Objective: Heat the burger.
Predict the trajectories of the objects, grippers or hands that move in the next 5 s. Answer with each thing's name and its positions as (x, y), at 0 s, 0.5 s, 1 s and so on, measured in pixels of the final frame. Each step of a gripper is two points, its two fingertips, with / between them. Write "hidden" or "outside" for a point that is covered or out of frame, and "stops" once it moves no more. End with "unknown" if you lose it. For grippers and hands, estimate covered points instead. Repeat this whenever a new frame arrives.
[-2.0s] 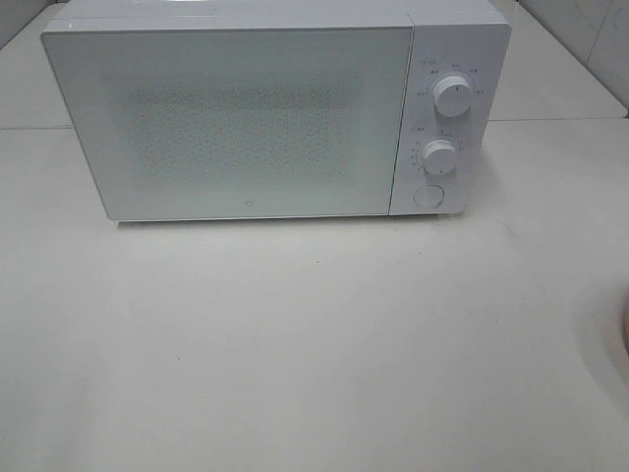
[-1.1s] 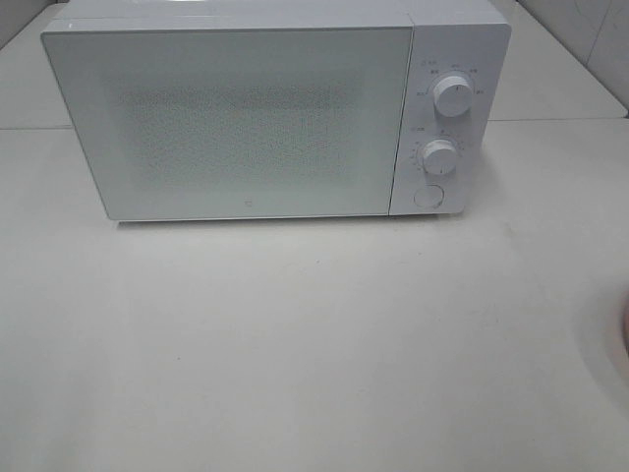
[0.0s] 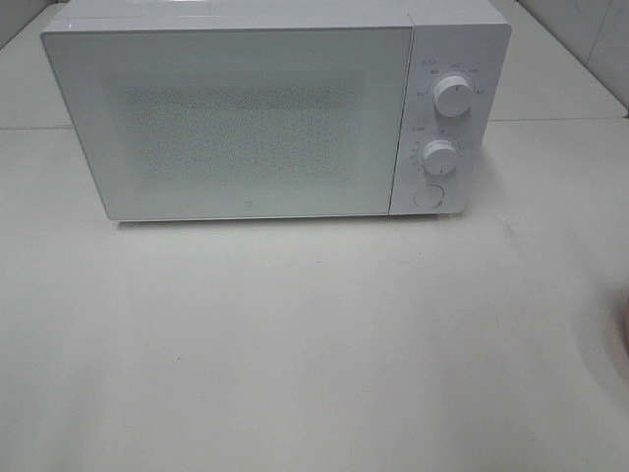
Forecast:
black robot gripper: outside (616, 117)/(619, 103) (587, 118)/(591, 106) (507, 157)/(509, 146) (473, 179)/(473, 171) (468, 191)/(467, 185) (466, 198)/(464, 193) (466, 202)/(465, 196) (461, 211)/(460, 205) (446, 213)/(446, 207) (429, 206)/(429, 200)

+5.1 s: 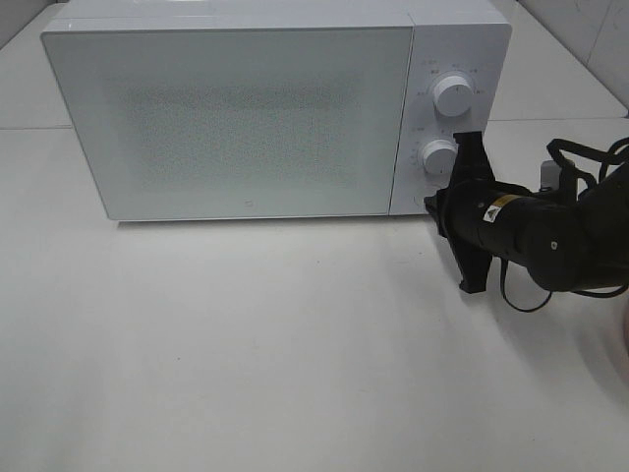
white microwave door: (239, 124) (239, 124) (239, 124) (239, 126) (238, 130) (216, 172) (174, 215) (153, 231) stops
black robot gripper: (426, 205)/(426, 199) (424, 203)/(424, 197) (422, 201)/(422, 195) (421, 200)/(421, 194) (419, 199)/(419, 193) (419, 199)/(419, 193) (419, 198)/(419, 192) (423, 194)/(423, 188) (428, 187)/(427, 181) (435, 191)/(433, 186) (453, 206)/(451, 202)

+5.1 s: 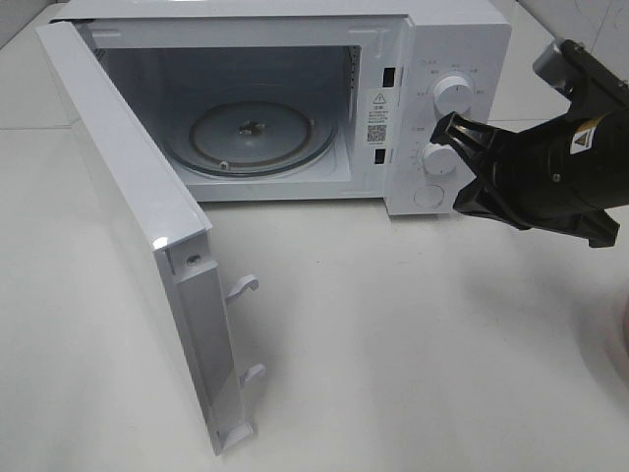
black robot gripper: (456, 209)/(454, 206) (484, 262)/(482, 258) (514, 314)/(532, 306) (515, 325)/(585, 293) (577, 306)/(627, 279) (616, 292)/(627, 272) (612, 309)/(627, 291) (598, 341)/(627, 323) (602, 353)/(627, 334) (602, 357)/(627, 339) (621, 362)/(627, 346)

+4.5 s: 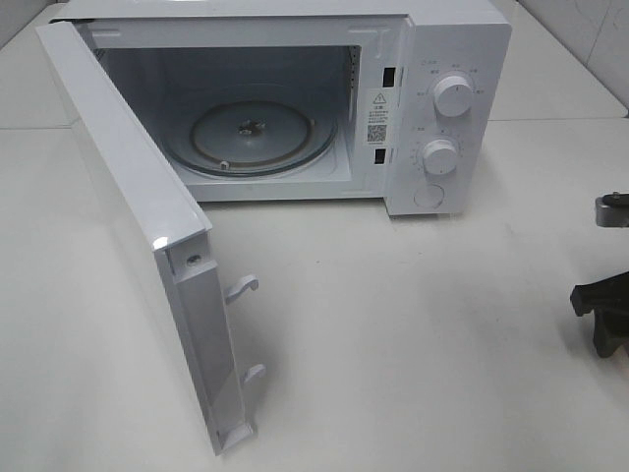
black robot gripper: (602, 357)/(627, 339) (621, 362)/(627, 346) (627, 359)/(627, 353) (627, 355)/(627, 352) (627, 350)/(627, 347) (627, 341)/(627, 338) (627, 324)/(627, 322) (627, 307)/(627, 304) (625, 304)/(627, 301) (614, 310)/(620, 306) (583, 311)/(588, 307)

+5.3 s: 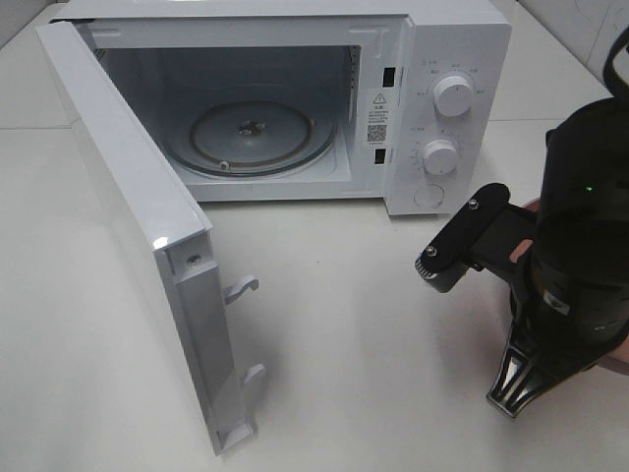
pink plate: (607, 283) (579, 272) (551, 261) (514, 251) (456, 244) (406, 241) (365, 250) (366, 247) (350, 246) (348, 232) (339, 209)
burger with lettuce: hidden hidden hidden (505, 196) (447, 190) (396, 187) (344, 197) (343, 195) (326, 194) (326, 179) (319, 155)
black robot gripper: (563, 311)/(568, 306) (545, 297)/(549, 291) (526, 284)/(529, 277) (502, 273)/(505, 265) (462, 268)/(464, 259) (431, 266)/(432, 256) (409, 271)/(409, 261) (412, 265)/(411, 254) (412, 258)/(411, 247) (416, 243)/(414, 232) (406, 220)/(404, 209)

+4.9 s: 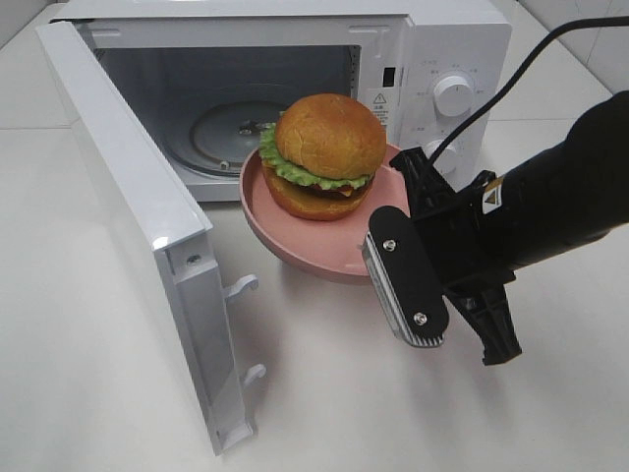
pink plate: (344, 211) (320, 198) (297, 184) (281, 174) (267, 165) (260, 148) (261, 140) stops
burger with lettuce: (323, 157) (300, 147) (277, 137) (263, 129) (254, 122) (251, 108) (252, 102) stops
black robot gripper: (412, 222)/(410, 211) (384, 211)/(382, 200) (356, 200)/(354, 189) (331, 189)/(329, 180) (308, 181)/(307, 171) (290, 168)/(289, 159) (284, 161)/(283, 151) (281, 160)/(281, 151) (279, 160)/(279, 150) (278, 162)/(277, 147) (280, 176)/(275, 133)

